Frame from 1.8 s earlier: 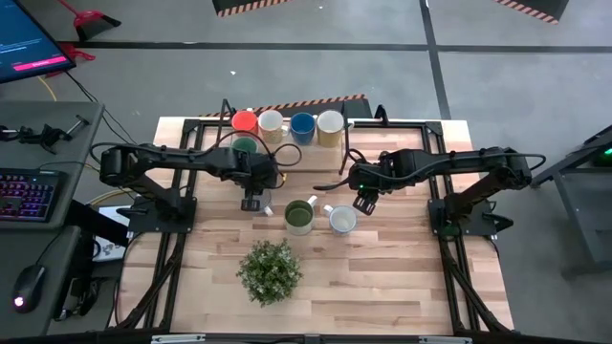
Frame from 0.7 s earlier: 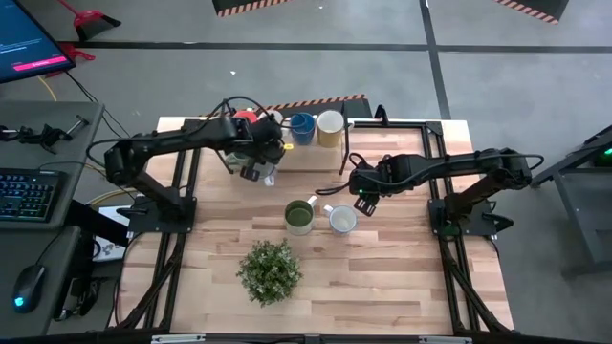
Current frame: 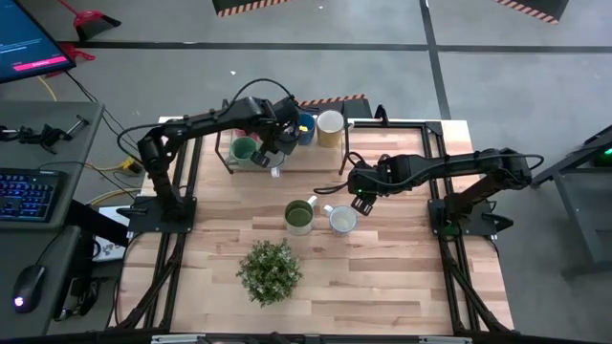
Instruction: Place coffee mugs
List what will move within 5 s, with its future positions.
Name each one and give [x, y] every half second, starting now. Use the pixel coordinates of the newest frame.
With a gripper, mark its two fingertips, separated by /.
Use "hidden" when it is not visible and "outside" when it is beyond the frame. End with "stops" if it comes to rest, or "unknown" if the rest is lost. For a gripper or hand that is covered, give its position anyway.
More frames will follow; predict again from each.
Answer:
robot's left gripper: [281, 148]/[280, 148] [278, 145]/[278, 145] [278, 143]/[277, 144] [277, 143]/[277, 143] [277, 143]/[277, 143] [277, 141]/[276, 144] [279, 136]/[278, 140] [272, 131]/[271, 136] [240, 166]/[240, 170] [226, 200]/[227, 204] [227, 196]/[228, 200]
robot's right gripper: [361, 191]/[367, 181] [361, 190]/[367, 181] [361, 190]/[367, 181] [361, 190]/[367, 181] [361, 190]/[367, 181] [361, 190]/[367, 181] [361, 190]/[367, 181] [360, 190]/[366, 181] [350, 183]/[355, 173] [317, 189]/[319, 179] [302, 200]/[301, 189]

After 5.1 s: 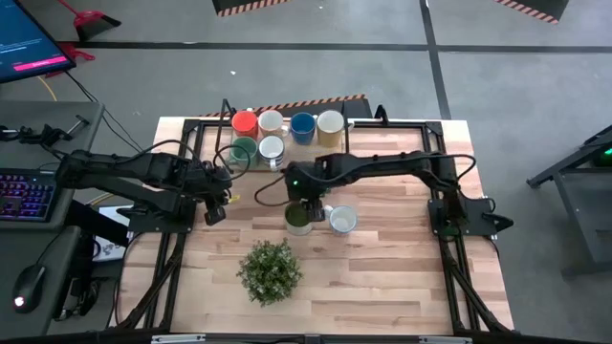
white mug with olive green interior: [299, 217] [299, 217] [299, 217] [298, 218] [296, 220] [292, 216] [284, 203] [280, 195] hidden hidden [301, 155]
robot's right gripper: [303, 204]/[301, 193] [313, 203]/[310, 193] [313, 205]/[309, 195] [312, 205]/[308, 195] [310, 209]/[307, 202] [308, 211]/[307, 209] [304, 204]/[304, 203] [301, 196]/[302, 195] [315, 177]/[316, 177] [306, 173]/[307, 173] [307, 165]/[308, 164]

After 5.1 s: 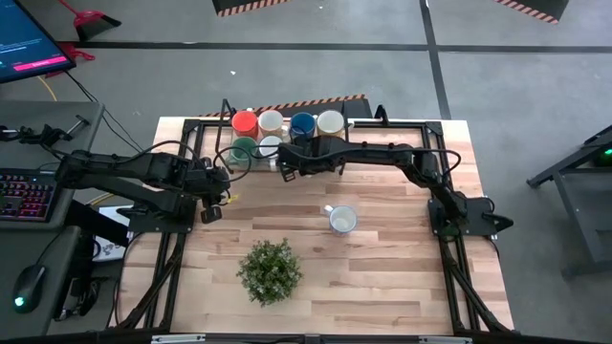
robot's right gripper: [305, 163]/[306, 163] [304, 162]/[305, 162] [306, 163]/[307, 162] [306, 164]/[308, 163] [305, 162]/[309, 160] [301, 161]/[306, 159] [305, 179]/[308, 177] [313, 176]/[313, 176] [316, 170]/[316, 170] stops

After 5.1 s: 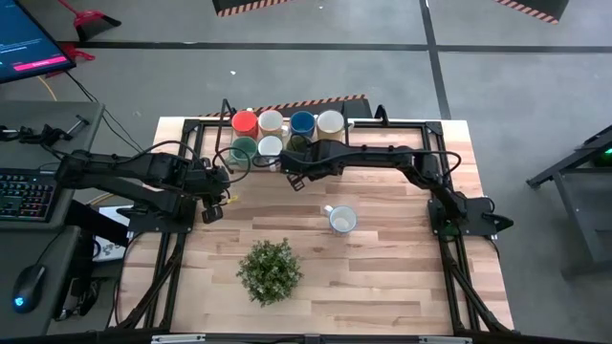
robot's left gripper: [223, 192]/[224, 196] [223, 192]/[224, 196] [223, 192]/[224, 196] [223, 192]/[224, 196] [222, 192]/[223, 196] [219, 195]/[221, 199] [226, 193]/[228, 198] [229, 192]/[230, 197] [244, 191]/[245, 195] stops
robot's right gripper: [314, 168]/[314, 168] [309, 170]/[309, 170] [305, 171]/[305, 171] [313, 174]/[313, 174] [330, 175]/[330, 175] [381, 205]/[381, 205] [358, 219]/[359, 218] [347, 207]/[353, 200] [351, 209]/[356, 202] [349, 214]/[355, 207] [341, 216]/[347, 210]

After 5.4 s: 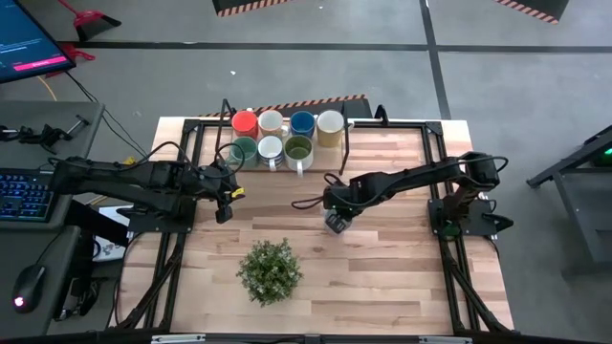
white mug with light blue rim: [338, 219] [332, 212] [330, 187] [331, 197] [329, 219] [330, 214] [329, 209] [328, 210] [328, 213] stops
robot's right gripper: [342, 212]/[342, 212] [336, 205]/[336, 205] [336, 180]/[336, 180] [334, 192]/[334, 192] [325, 212]/[325, 212] [323, 206]/[323, 206] [318, 203]/[318, 203] [318, 206]/[318, 206] [319, 211]/[319, 211] stops

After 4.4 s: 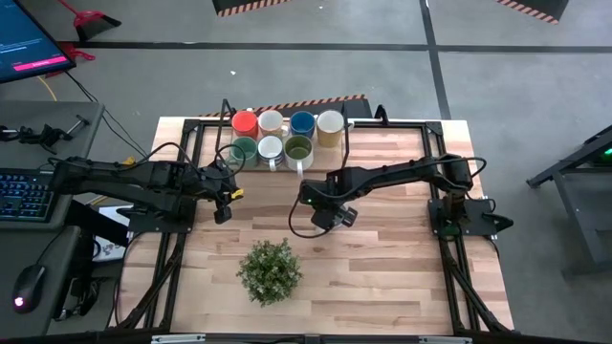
white mug with light blue rim: [328, 215] [328, 215] [328, 215] [327, 214] [326, 214] [326, 214] [326, 214] [326, 214] [326, 214] [326, 214] [323, 204]
robot's right gripper: [320, 212]/[320, 212] [321, 213]/[321, 213] [321, 213]/[320, 213] [322, 208]/[319, 205] [319, 208]/[316, 204] [320, 205]/[318, 201] [315, 214]/[316, 210] [315, 223]/[318, 220] [316, 233]/[321, 231] [315, 233]/[320, 232] [312, 222]/[316, 221]

